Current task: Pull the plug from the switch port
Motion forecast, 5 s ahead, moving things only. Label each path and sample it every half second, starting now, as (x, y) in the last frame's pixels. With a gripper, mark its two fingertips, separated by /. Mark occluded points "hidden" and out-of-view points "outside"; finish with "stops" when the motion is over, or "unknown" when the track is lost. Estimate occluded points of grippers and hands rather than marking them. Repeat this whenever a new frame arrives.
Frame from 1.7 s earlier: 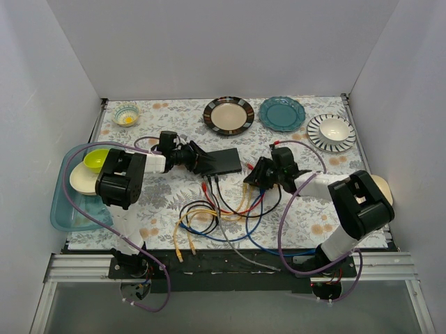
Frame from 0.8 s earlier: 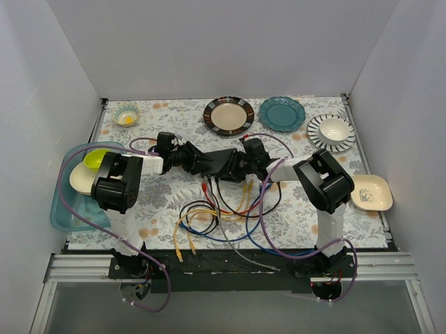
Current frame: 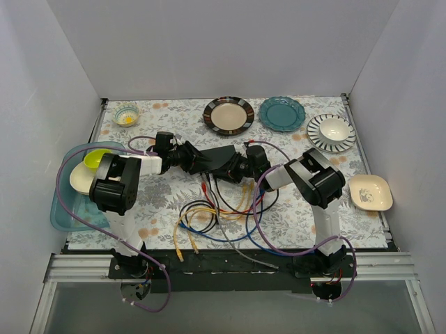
black network switch: (216, 159) (215, 159) (216, 160) (218, 166) (218, 168) (218, 168) (217, 167) stops
grey cable: (232, 231) (232, 231) (233, 232) (238, 236) stops
robot's right gripper: (214, 172)/(216, 174) (215, 175)/(215, 176) (216, 177)/(217, 177) (219, 183)/(219, 184) (218, 186)/(220, 189) (218, 184)/(220, 187) (215, 180)/(218, 183) (217, 177)/(220, 180) (215, 176)/(218, 179) (214, 177)/(217, 180) (215, 180)/(216, 181)

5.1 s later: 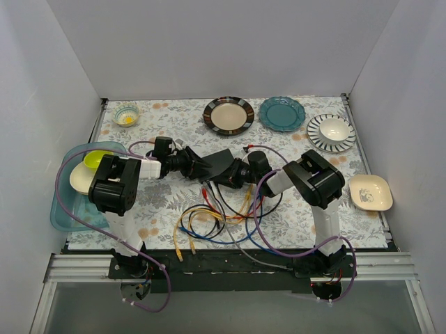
black cable: (249, 202) (249, 202) (251, 207) (271, 212) (279, 213) stops
robot's left gripper: (209, 173)/(212, 167) (216, 183)/(220, 177) (218, 179)/(221, 173) (210, 171)/(214, 165) (206, 168)/(210, 160) (206, 168)/(210, 161) (204, 169)/(208, 162) (203, 169)/(207, 162) (203, 170)/(207, 163) stops
robot's right gripper: (215, 180)/(216, 181) (215, 180)/(216, 181) (219, 190)/(220, 190) (239, 189)/(240, 190) (229, 173)/(235, 174) (212, 184)/(218, 185) (208, 181)/(211, 184) stops

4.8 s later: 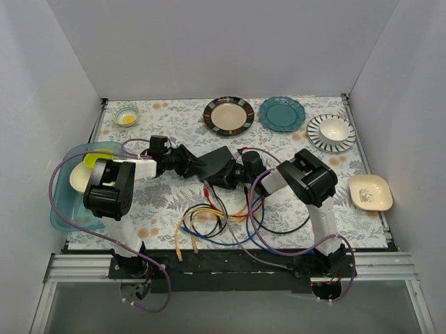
coiled black cable: (206, 215) (206, 215) (209, 218) (215, 223) stops
robot's left gripper: (202, 171)/(206, 165) (205, 180)/(209, 173) (208, 181)/(211, 174) (204, 174)/(208, 166) (201, 163)/(205, 155) (200, 164)/(204, 156) (199, 164)/(203, 156) (200, 164)/(203, 156) (202, 173)/(205, 165) (204, 173)/(207, 165) (206, 189)/(210, 181)
robot's right gripper: (209, 180)/(210, 181) (210, 181)/(211, 181) (218, 187)/(219, 187) (238, 185)/(241, 185) (212, 179)/(217, 180) (204, 178)/(208, 179) (204, 174)/(207, 176) (205, 175)/(205, 175) (205, 176)/(205, 176) (211, 183)/(211, 183) (211, 183)/(211, 183)

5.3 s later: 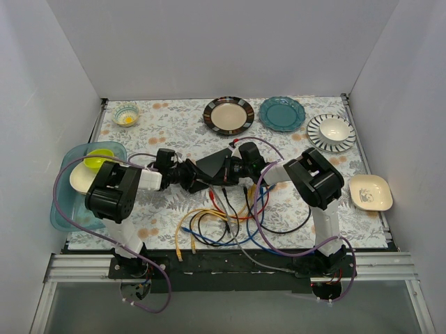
black network switch: (215, 164) (218, 164) (222, 160) stops
black cable: (279, 213) (279, 213) (279, 213) (279, 213) (279, 213) (282, 214) (298, 216) (318, 218) (320, 219) (328, 221) (337, 223)
coiled black cable: (215, 222) (215, 222) (218, 221) (218, 221) (218, 221) (224, 218) (251, 205) (281, 193) (276, 187) (281, 190) (290, 193)
grey cable: (243, 235) (247, 238) (255, 243) (258, 245) (258, 245) (263, 247) (279, 248) (292, 243) stops
red cable: (240, 200) (242, 199) (243, 198) (243, 198) (243, 198) (254, 200) (291, 207) (320, 217) (315, 211) (318, 212) (321, 214)
yellow cable: (210, 219) (210, 219) (210, 219) (210, 219) (210, 220) (220, 216) (254, 200) (282, 188) (273, 177) (284, 184) (290, 184)
yellow cable: (224, 218) (224, 218) (224, 218) (224, 218) (224, 218) (231, 216) (262, 207) (295, 203) (291, 195) (298, 199) (300, 200)
blue cable: (230, 225) (230, 225) (230, 225) (230, 225) (230, 225) (237, 223) (264, 219) (291, 214) (288, 208) (291, 209) (295, 211)
blue cable: (270, 229) (270, 229) (270, 229) (270, 229) (270, 229) (276, 228) (294, 229) (306, 232) (306, 226) (309, 227) (312, 229)
robot's left gripper: (208, 186)/(212, 178) (208, 179)/(211, 171) (199, 171)/(204, 162) (198, 163)/(205, 155) (176, 191)/(182, 183) (171, 198)/(177, 190) (172, 193)/(178, 185) (177, 190)/(183, 182) (188, 169)/(194, 161) (188, 171)/(194, 163) (188, 174)/(194, 166)
robot's right gripper: (211, 183)/(211, 183) (217, 189)/(217, 189) (235, 183)/(238, 183) (247, 162)/(251, 161) (215, 205)/(217, 203) (210, 214)/(210, 213) (257, 194)/(257, 194) (292, 183)/(292, 183) (257, 150)/(258, 151) (288, 184)/(291, 185) (284, 144)/(305, 151)

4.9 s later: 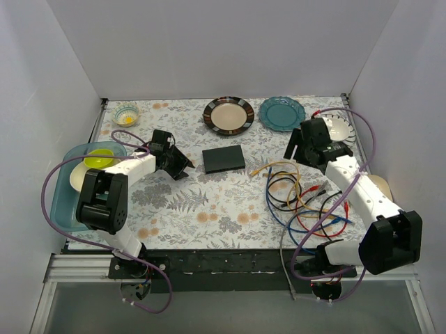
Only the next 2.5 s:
black network switch: (224, 159) (224, 159) (224, 159) (220, 172) (218, 196) (219, 199)
black cable: (334, 221) (346, 228) stops
robot's left gripper: (188, 174)/(194, 167) (190, 172)/(195, 165) (194, 163)/(198, 157) (198, 165)/(200, 162) (195, 193)/(197, 190) (188, 157)/(200, 147)
robot's right gripper: (289, 156)/(309, 162) (260, 151)/(260, 151) (245, 143)/(245, 143) (240, 159)/(240, 159) (242, 195)/(242, 195) (238, 156)/(259, 154)

